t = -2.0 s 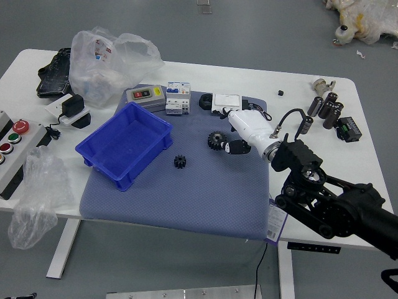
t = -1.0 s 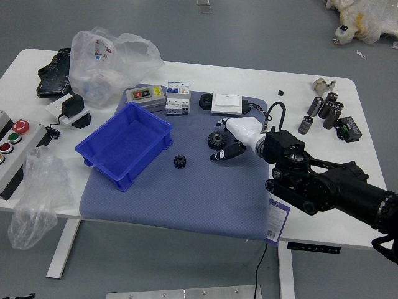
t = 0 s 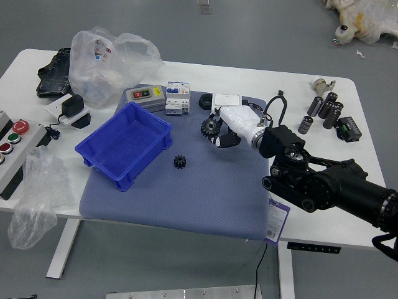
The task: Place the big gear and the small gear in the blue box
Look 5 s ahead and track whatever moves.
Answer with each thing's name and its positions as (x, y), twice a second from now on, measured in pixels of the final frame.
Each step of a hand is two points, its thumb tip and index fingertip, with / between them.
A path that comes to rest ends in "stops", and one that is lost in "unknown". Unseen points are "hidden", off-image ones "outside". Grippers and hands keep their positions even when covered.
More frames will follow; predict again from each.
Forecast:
big black gear: (211, 128) (165, 122) (137, 130) (140, 127) (146, 140) (148, 143) stops
small black gear: (180, 162) (180, 162) (180, 162) (180, 162) (180, 162) (180, 162) (180, 162) (180, 162) (181, 161) (184, 144) (167, 120)
white and black robot hand: (210, 137)/(210, 118) (168, 134)/(161, 111) (143, 143)/(133, 118) (145, 139)/(137, 115) (141, 135)/(132, 108) (170, 134)/(167, 105) (177, 159)/(173, 134) (175, 174)/(175, 153) (180, 169)/(177, 155) (186, 151)/(182, 137) (171, 128)/(164, 112)

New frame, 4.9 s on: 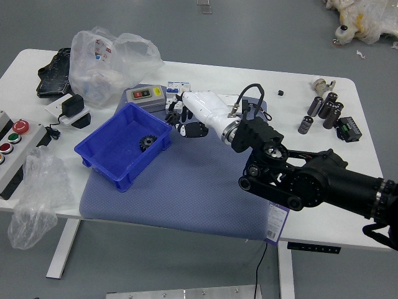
small black gear: (172, 118) (147, 129) (137, 155) (133, 162) (133, 162) (133, 162) (133, 162) (133, 162) (133, 162) hidden hidden
white and black robot hand: (175, 125)/(170, 110) (152, 137)/(143, 120) (146, 129)/(136, 109) (158, 116)/(150, 95) (191, 109)/(187, 86) (184, 139)/(179, 117) (162, 159)/(153, 135) (143, 174)/(129, 151) (134, 179)/(119, 161) (134, 184)/(121, 169) (133, 188)/(122, 173)

